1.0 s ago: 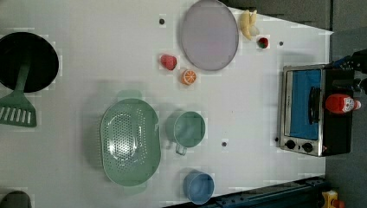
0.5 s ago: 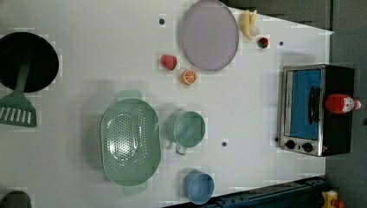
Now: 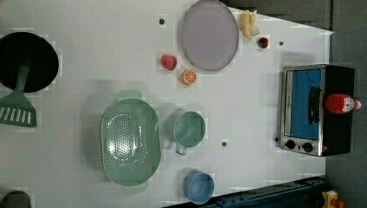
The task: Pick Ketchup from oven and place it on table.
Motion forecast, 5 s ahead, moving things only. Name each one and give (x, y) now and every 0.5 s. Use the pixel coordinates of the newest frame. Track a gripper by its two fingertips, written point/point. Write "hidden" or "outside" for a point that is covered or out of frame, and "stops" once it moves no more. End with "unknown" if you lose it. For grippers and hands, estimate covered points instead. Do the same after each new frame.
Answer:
red ketchup bottle: (342, 104) (342, 104) (342, 104) (341, 102) (341, 101) (342, 100) (346, 81) (350, 62) (291, 80) (257, 95) (245, 103)
robot gripper: outside (357, 102)/(365, 123) (359, 91)/(360, 118) (342, 89)/(343, 113) (344, 90)/(344, 110) (345, 91)/(345, 109) (345, 74)/(349, 89) (345, 57)/(354, 69) (282, 79)/(292, 89) (247, 94)/(258, 103) (236, 101)/(246, 110)

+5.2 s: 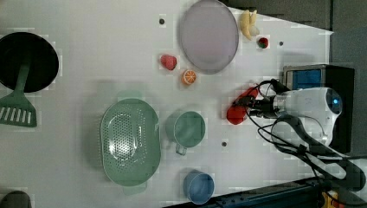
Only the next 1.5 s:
robot gripper: (233, 103)/(243, 112) (237, 102)/(249, 115) (306, 75)/(316, 100) outside

